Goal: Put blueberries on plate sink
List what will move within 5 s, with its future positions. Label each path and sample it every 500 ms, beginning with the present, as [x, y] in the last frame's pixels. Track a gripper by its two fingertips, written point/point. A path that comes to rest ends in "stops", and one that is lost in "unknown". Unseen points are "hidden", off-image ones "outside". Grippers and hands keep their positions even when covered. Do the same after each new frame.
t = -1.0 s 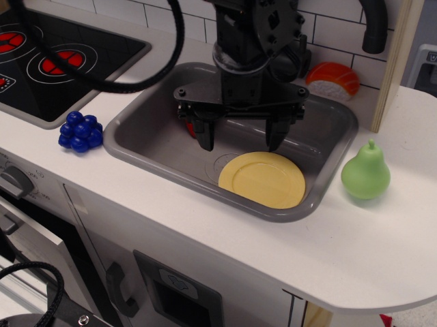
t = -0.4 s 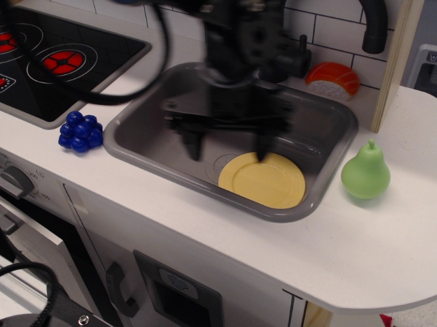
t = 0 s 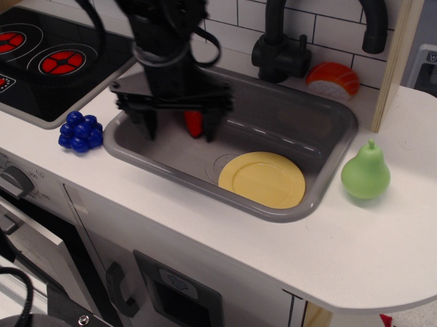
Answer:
blue toy blueberries: [81, 132] [81, 132] [81, 132] [81, 132] [79, 132] [76, 129] [81, 119] [132, 103] [194, 135] [242, 166] [256, 172]
black robot gripper: [150, 139]/[210, 141] [88, 107]/[147, 108] [43, 96]/[101, 97] [32, 118]/[88, 119] [45, 139]/[98, 138] [52, 143]/[101, 141] [59, 133]/[108, 129] [108, 119]/[160, 111] [169, 151]/[221, 143] [218, 181]/[268, 174] [233, 180]/[282, 171]

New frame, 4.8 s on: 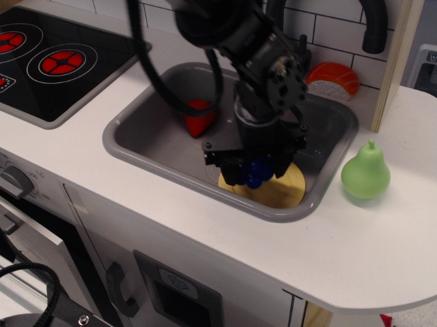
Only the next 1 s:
blue toy blueberries: [255, 170] [259, 176] [263, 182]
black robot gripper: [231, 185]/[279, 178] [236, 172]/[287, 162] [241, 159]/[295, 146]

